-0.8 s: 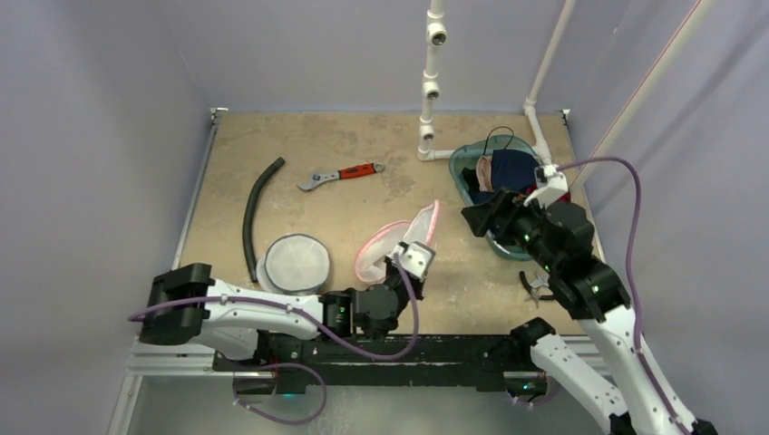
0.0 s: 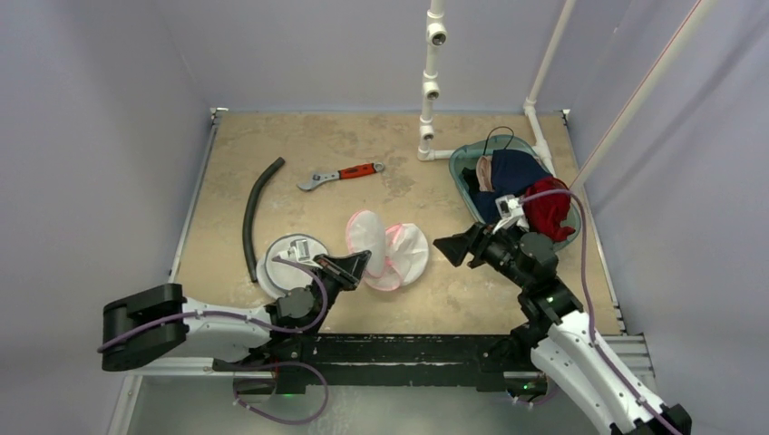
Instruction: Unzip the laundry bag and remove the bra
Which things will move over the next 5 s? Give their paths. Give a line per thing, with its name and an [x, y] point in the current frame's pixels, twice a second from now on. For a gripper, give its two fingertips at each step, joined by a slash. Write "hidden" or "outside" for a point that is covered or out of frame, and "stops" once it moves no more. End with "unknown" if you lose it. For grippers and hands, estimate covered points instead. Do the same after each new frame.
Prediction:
white mesh laundry bag with pink trim: [387, 251] [394, 258] [406, 261] [414, 262] [420, 271] stops
robot's left gripper: [368, 250]/[369, 250] [373, 258]/[374, 258] [387, 257]/[387, 257] [403, 247]/[403, 247] [416, 272]/[417, 272] [407, 270]/[417, 267] [383, 264]/[403, 266] [367, 271]/[388, 274] [350, 270]/[371, 271] stops
robot's right gripper: [435, 240]/[451, 236] [418, 256]/[434, 253] [423, 242]/[441, 240] [442, 239]/[462, 238] [448, 241]/[468, 241] [448, 241]/[467, 242] [442, 244]/[459, 244] [418, 254]/[430, 251] [406, 255]/[414, 253] [418, 274]/[424, 273] [419, 263]/[436, 263]

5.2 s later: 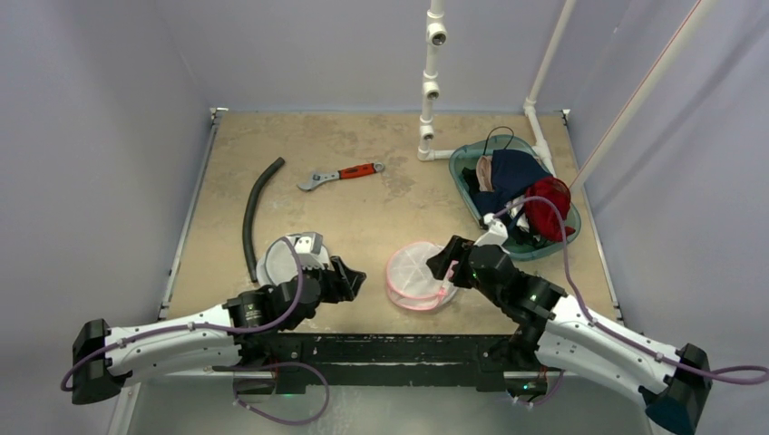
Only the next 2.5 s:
white mesh laundry bag with pink trim: [422, 276] [421, 276] [408, 272] [394, 268] stops
robot's left gripper: [343, 272]/[364, 273] [320, 262]/[344, 261] [314, 261]/[339, 260] [303, 256]/[335, 254] [291, 241]/[326, 236] [283, 237]/[319, 232]
robot's right gripper: [429, 261]/[452, 265] [435, 270]/[462, 282] [409, 266]/[435, 272] [424, 226]/[454, 228] [439, 217]/[465, 215] [462, 207]/[486, 213]

